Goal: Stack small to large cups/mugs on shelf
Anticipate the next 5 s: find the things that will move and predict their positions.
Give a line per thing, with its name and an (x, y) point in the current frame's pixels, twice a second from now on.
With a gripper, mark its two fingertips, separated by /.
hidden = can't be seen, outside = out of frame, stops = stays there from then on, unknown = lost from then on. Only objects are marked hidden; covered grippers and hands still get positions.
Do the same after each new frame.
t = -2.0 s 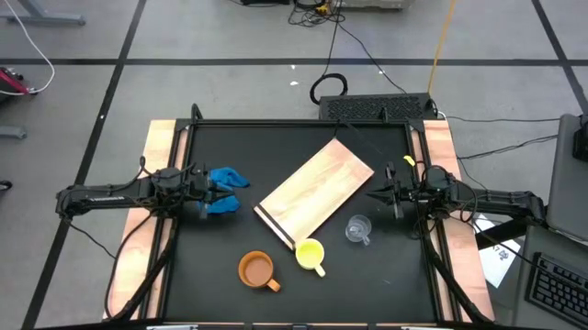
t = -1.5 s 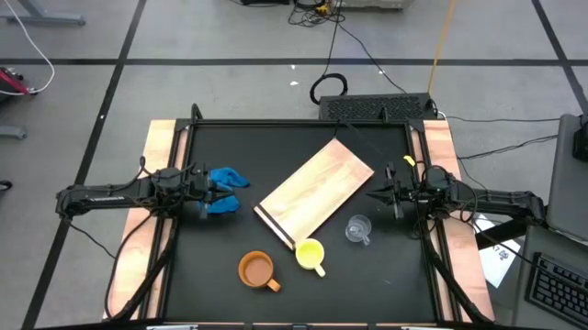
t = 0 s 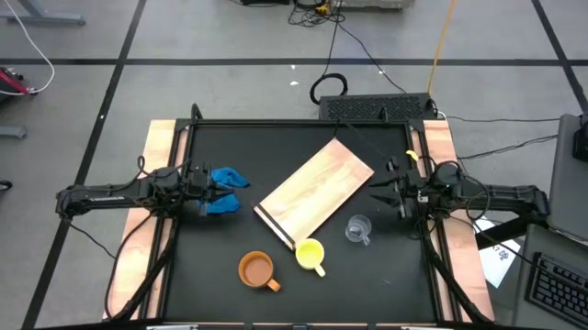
small clear plastic cup: (358, 229) (358, 229) (358, 229) (358, 229) (358, 229) (358, 229) (358, 229) (360, 232) (351, 232) (344, 223) (333, 214)
right gripper: (368, 185)/(370, 195) (363, 189)/(365, 203) (358, 193)/(360, 210) (356, 210)/(361, 225) (355, 215)/(360, 229) (355, 216)/(361, 229) (355, 217)/(360, 228) (357, 222)/(359, 227) (349, 221)/(350, 225) (343, 211)/(345, 216) (332, 201)/(333, 206)

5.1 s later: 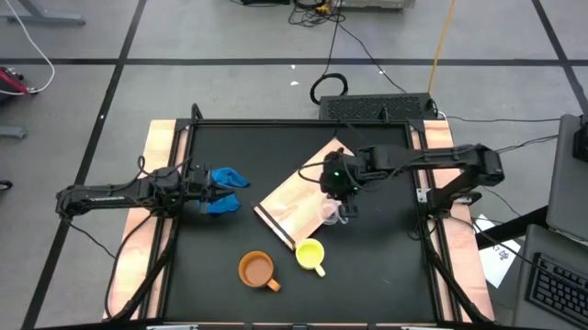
small clear plastic cup: (331, 212) (315, 204) (305, 204) (301, 207) (297, 211) (295, 214) stops
right gripper: (330, 199)/(331, 204) (314, 192)/(315, 197) (304, 192)/(305, 197) (300, 196)/(301, 201) (296, 200)/(297, 204) (294, 203)/(295, 207) (292, 205)/(293, 210) (292, 205)/(294, 211) (293, 200)/(295, 212) (291, 192)/(293, 206) (295, 183)/(296, 198)

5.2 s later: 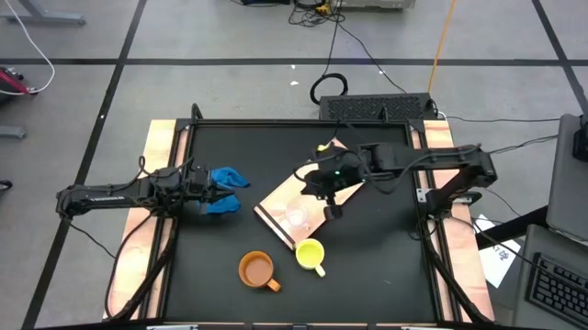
left gripper: (234, 191)/(234, 192) (234, 191)/(234, 192) (234, 190)/(234, 191) (234, 188)/(234, 190) (234, 191)/(234, 193) (233, 197)/(233, 199) (240, 211)/(240, 213) (252, 229)/(252, 232) (274, 242)/(273, 245) (301, 252)/(300, 256) (318, 246)/(315, 258)
right gripper: (300, 179)/(301, 193) (327, 204)/(327, 206) (346, 214)/(347, 217) (352, 220)/(353, 223) (355, 222)/(356, 223) stops

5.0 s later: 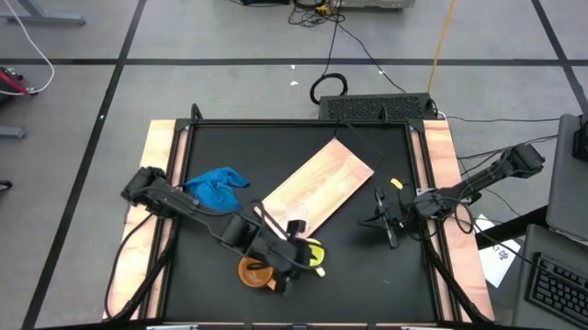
yellow mug: (311, 255) (311, 255) (311, 255) (311, 255) (311, 255) (311, 255) (311, 255) (311, 255) (311, 255) (318, 260) (323, 261)
left gripper: (318, 246)/(315, 258) (314, 247)/(309, 264) (309, 246)/(302, 262) (306, 249)/(297, 261) (306, 253)/(296, 263) (307, 254)/(297, 264) (307, 255)/(297, 265) (306, 256)/(298, 264) (304, 258)/(300, 262) (309, 261)/(305, 264) (314, 261)/(310, 265)

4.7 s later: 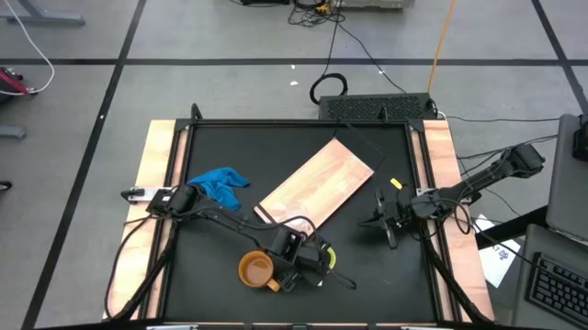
yellow mug: (322, 262) (324, 260) (339, 255) (343, 239) (341, 215) (331, 190) (318, 177) (315, 176) (318, 179) (322, 183) (321, 186)
left gripper: (312, 262)/(309, 266) (315, 260)/(311, 264) (330, 255)/(326, 259) (334, 240)/(331, 243) (331, 217)/(329, 221) (321, 193)/(320, 198) (310, 181)/(309, 186) (307, 180)/(306, 185) (310, 184)/(309, 188) (313, 188)/(313, 193) (313, 191)/(312, 196)

